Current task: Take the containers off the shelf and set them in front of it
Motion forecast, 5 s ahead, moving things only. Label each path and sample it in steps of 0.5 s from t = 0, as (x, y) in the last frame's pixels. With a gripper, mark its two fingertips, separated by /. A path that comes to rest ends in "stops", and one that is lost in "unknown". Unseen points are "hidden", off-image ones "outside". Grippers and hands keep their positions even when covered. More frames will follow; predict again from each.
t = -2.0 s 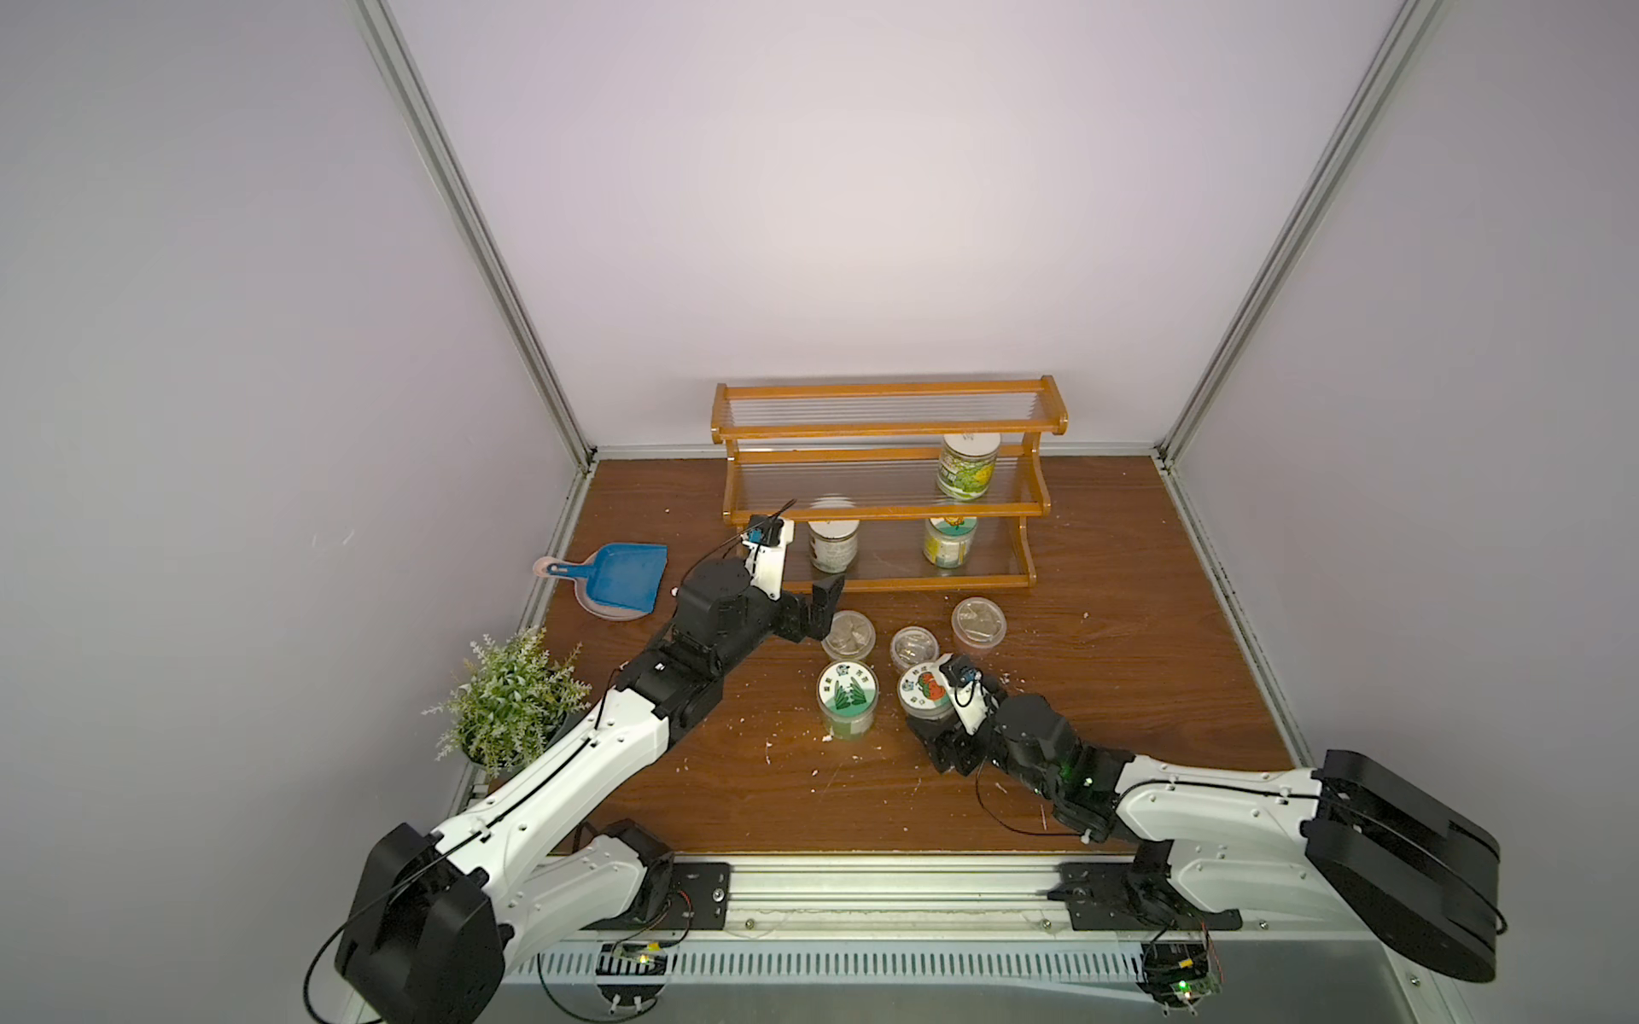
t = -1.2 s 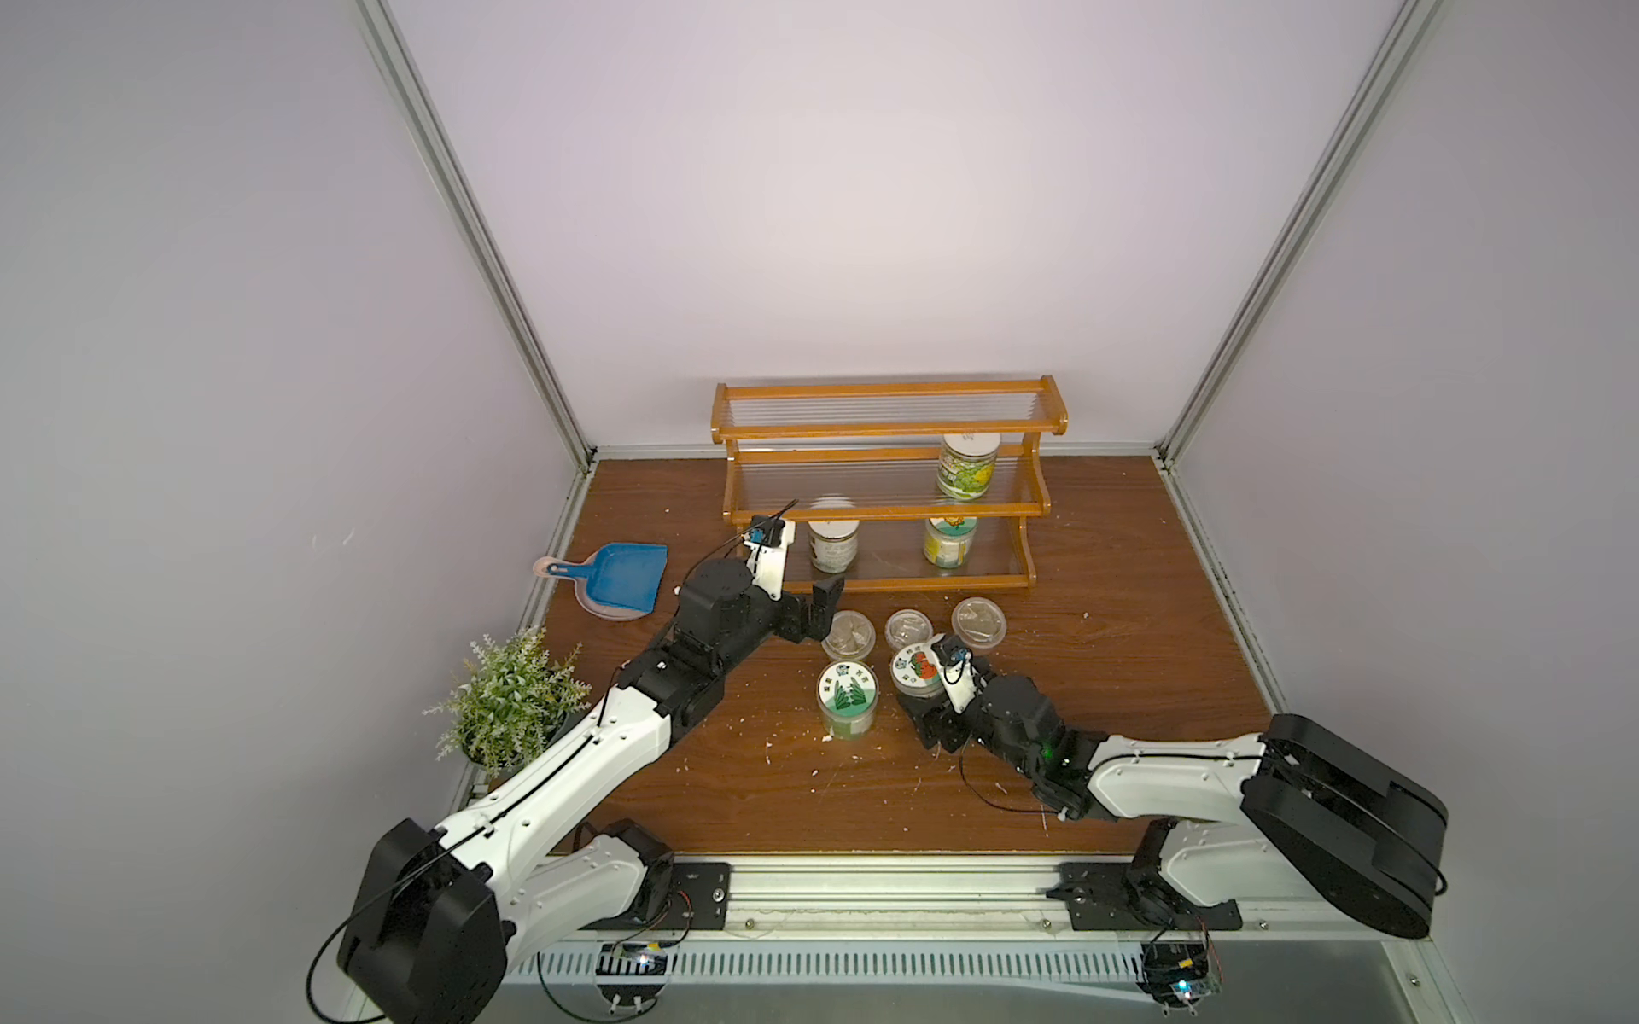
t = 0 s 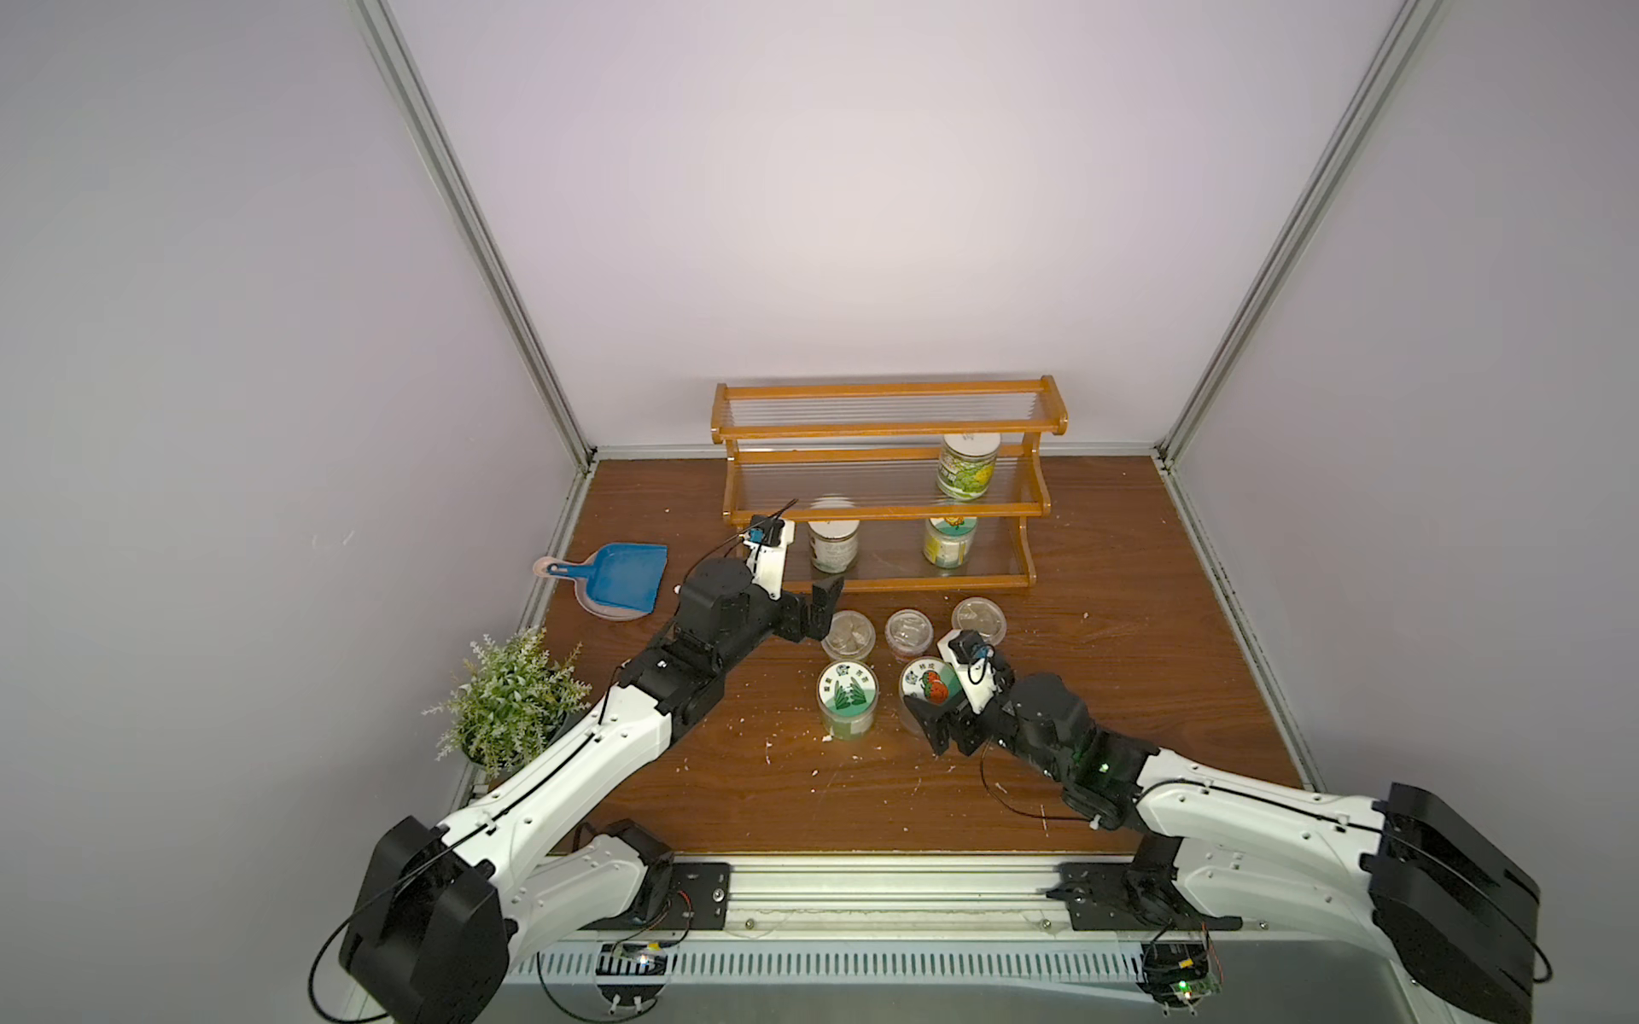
green-label jar with white lid: (966, 466) (966, 466) (966, 466) (965, 466) (963, 466) (961, 466) (969, 473) (977, 499) (990, 585) (996, 638) (999, 682)
robot's right gripper: (905, 699)/(951, 658) (957, 567)/(1016, 544) (951, 494)/(1007, 479) (938, 468)/(991, 454) (938, 453)/(992, 441) (938, 450)/(987, 437) (946, 466)/(995, 450) (948, 497)/(997, 474) (977, 613)/(1025, 582) (985, 686)/(1032, 667) (974, 688)/(1021, 669)

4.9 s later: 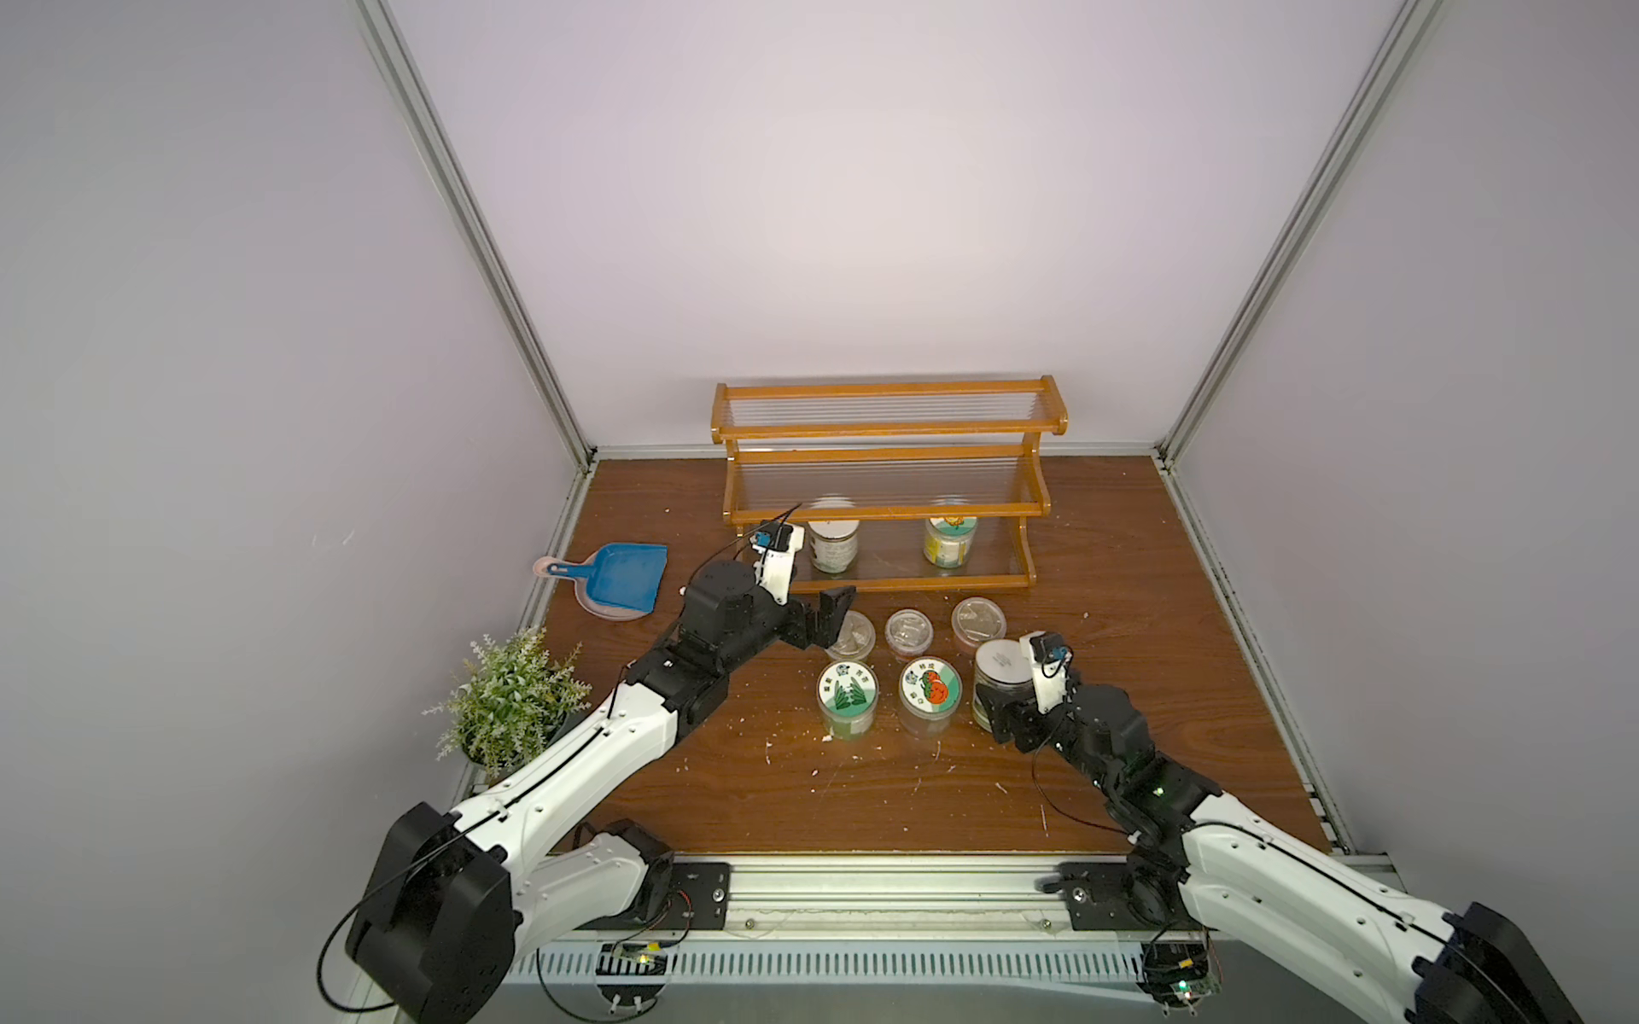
robot's left gripper: (800, 569)/(853, 588) (801, 569)/(854, 587) (801, 569)/(854, 588) (794, 592)/(847, 607) (800, 576)/(851, 587) (806, 553)/(856, 562) (811, 536)/(860, 544) (814, 528)/(862, 533) (818, 521)/(866, 525) (818, 523)/(861, 528) (804, 539)/(849, 546)
robot's right gripper: (978, 687)/(1025, 669) (969, 693)/(1023, 670) (970, 687)/(1024, 664) (975, 647)/(1034, 622) (953, 639)/(1006, 604) (969, 626)/(1024, 594) (975, 623)/(1031, 591) stops

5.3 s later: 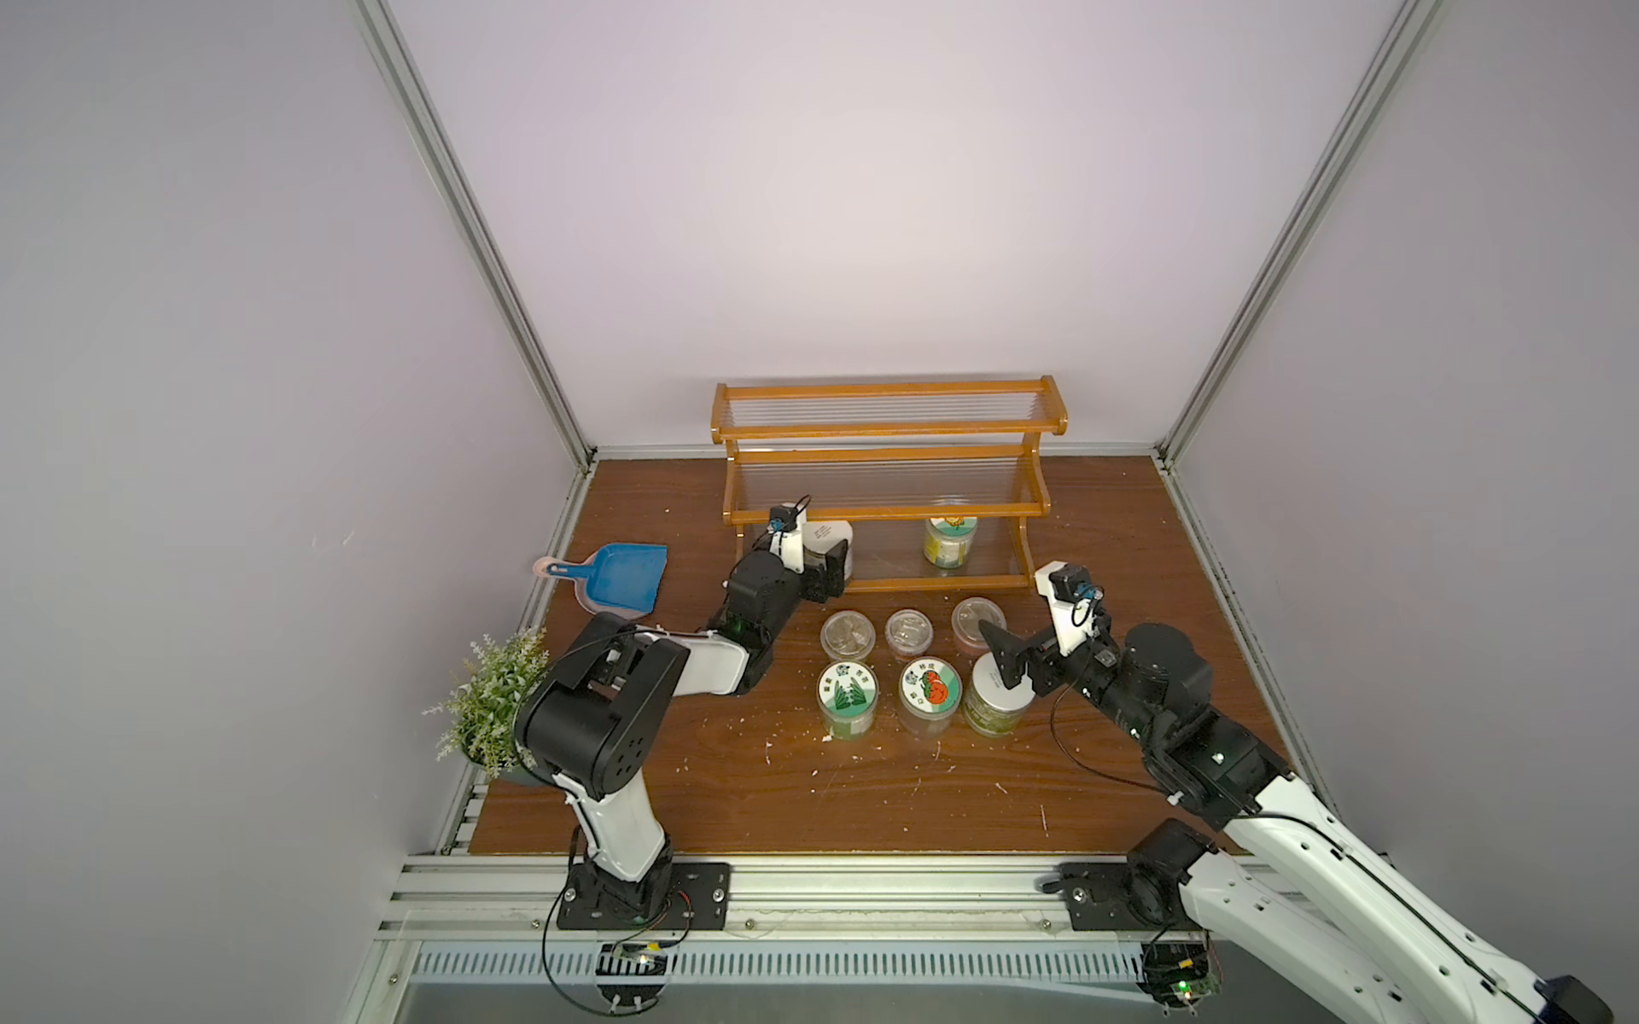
white jar with white lid: (825, 553) (825, 556) (830, 553) (832, 553) (825, 558) (801, 582) (781, 617) (783, 676) (806, 732) (830, 757) (855, 776)
robot's left gripper: (798, 532)/(845, 541) (793, 535)/(846, 545) (801, 536)/(852, 545) (808, 535)/(856, 545) (805, 531)/(850, 541) (779, 553)/(827, 562) (757, 595)/(809, 603) (769, 670)/(820, 683) (779, 720)/(828, 735) (816, 746)/(863, 768) (834, 756)/(885, 785)

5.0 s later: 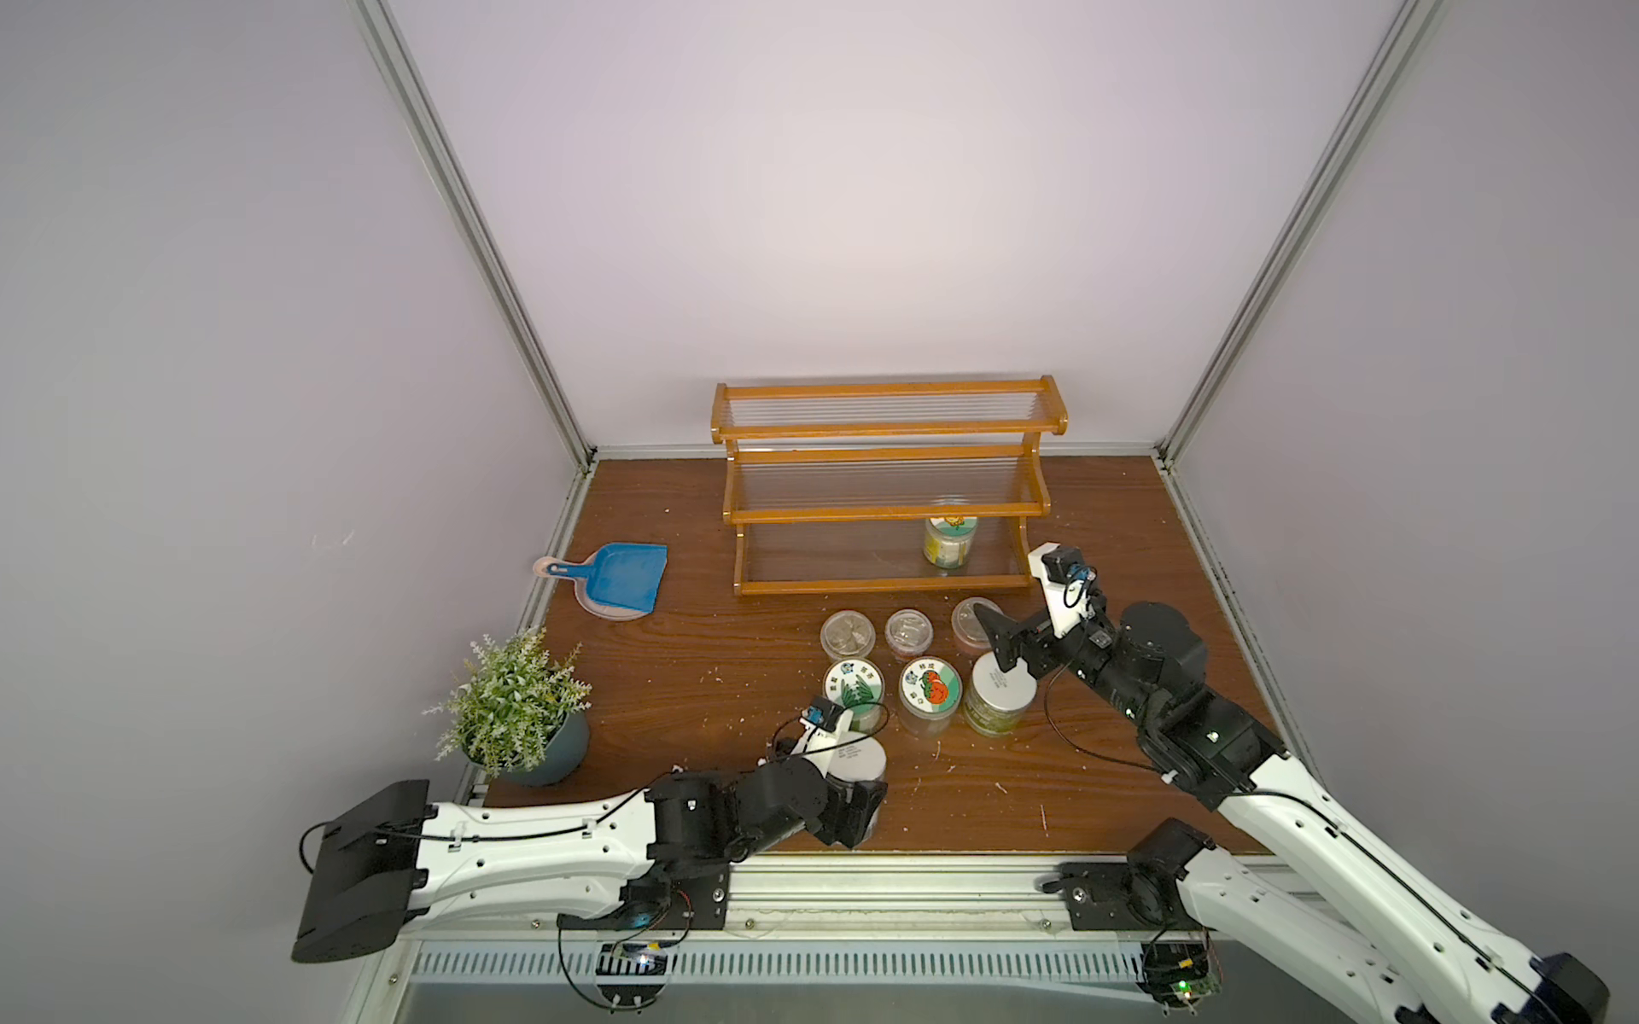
robot's left gripper: (834, 756)/(885, 785) (829, 751)/(883, 785) (836, 744)/(892, 778) (838, 732)/(897, 765) (825, 689)/(886, 717) (823, 666)/(882, 695) (824, 664)/(881, 694) (823, 665)/(881, 695) stops
robot's right gripper: (976, 605)/(1033, 570) (978, 605)/(1036, 570) (979, 604)/(1036, 570) (980, 604)/(1038, 569) (959, 611)/(1015, 591) (945, 578)/(999, 565) (926, 543)/(979, 533) (926, 528)/(978, 521) (929, 529)/(975, 522) (935, 538)/(981, 528) (916, 557)/(960, 539)

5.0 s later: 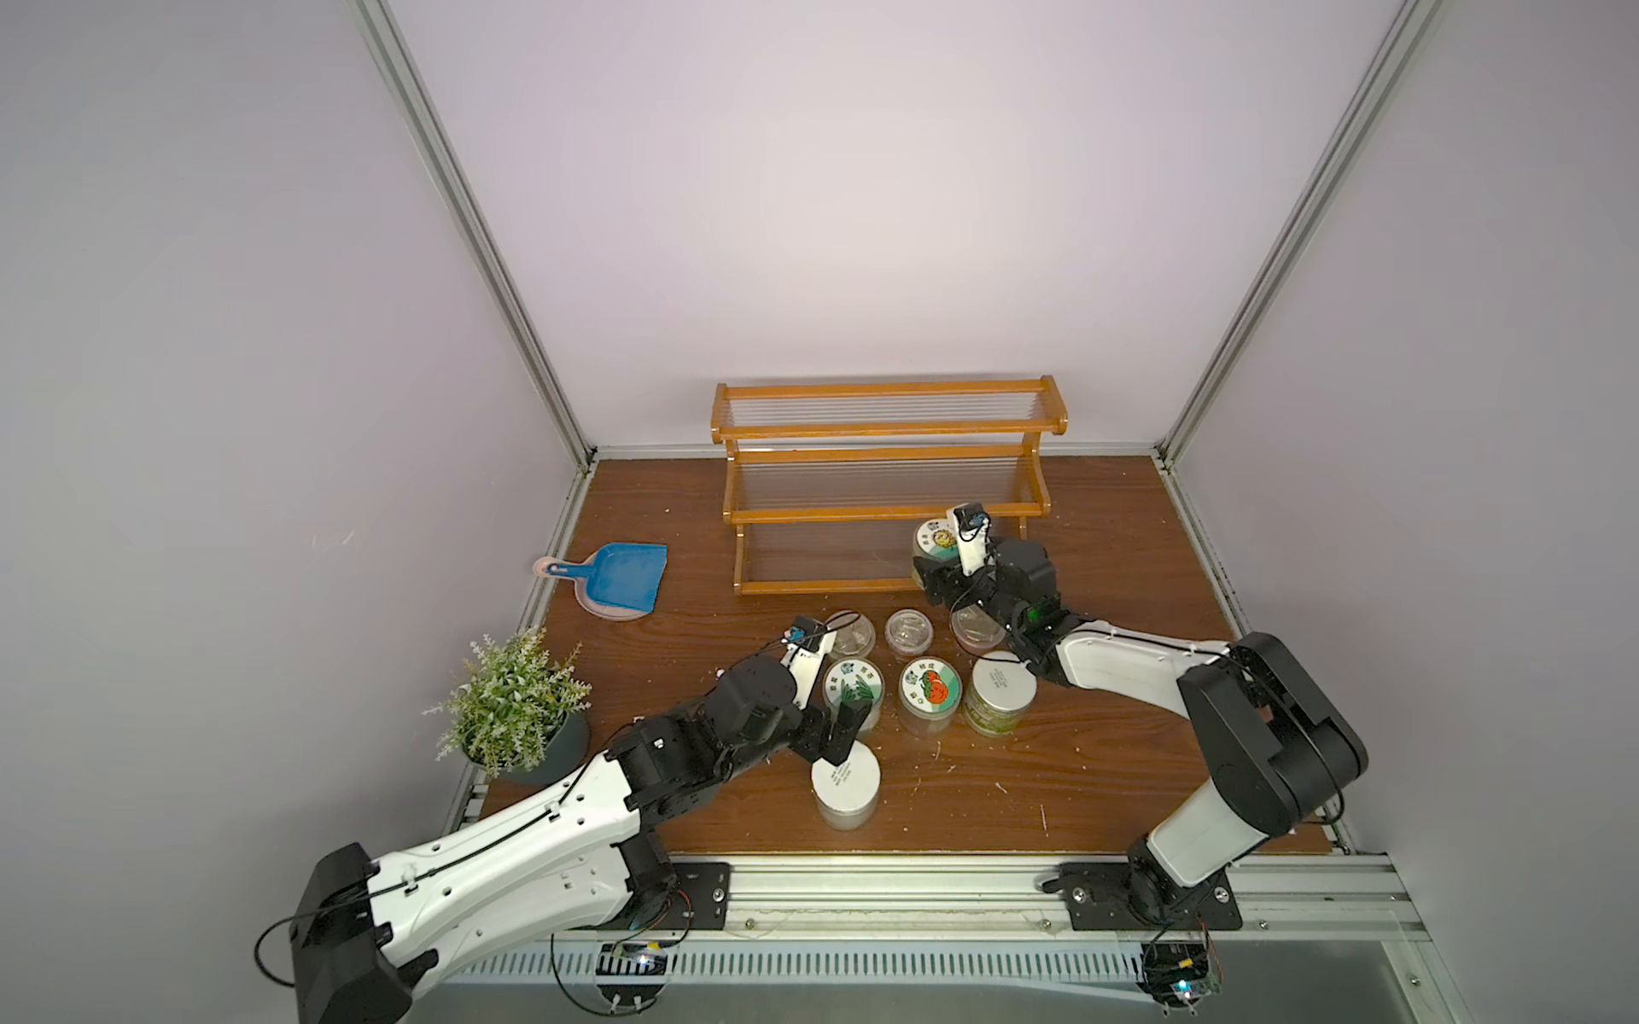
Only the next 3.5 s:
jar with sunflower picture lid: (940, 558) (932, 596) (932, 737) (932, 768) stops
robot's left gripper: (813, 671)/(870, 701) (809, 675)/(864, 707) (806, 680)/(861, 714) (806, 683)/(861, 717) (808, 682)/(863, 716) (792, 642)/(849, 666) (719, 589)/(780, 592) (662, 591)/(723, 586)
robot's right gripper: (916, 558)/(960, 540) (909, 609)/(951, 574) (917, 761)/(945, 706) (918, 795)/(946, 740) (916, 800)/(948, 740) (913, 761)/(951, 701) (1002, 621)/(1058, 601) (1065, 599)/(1125, 602)

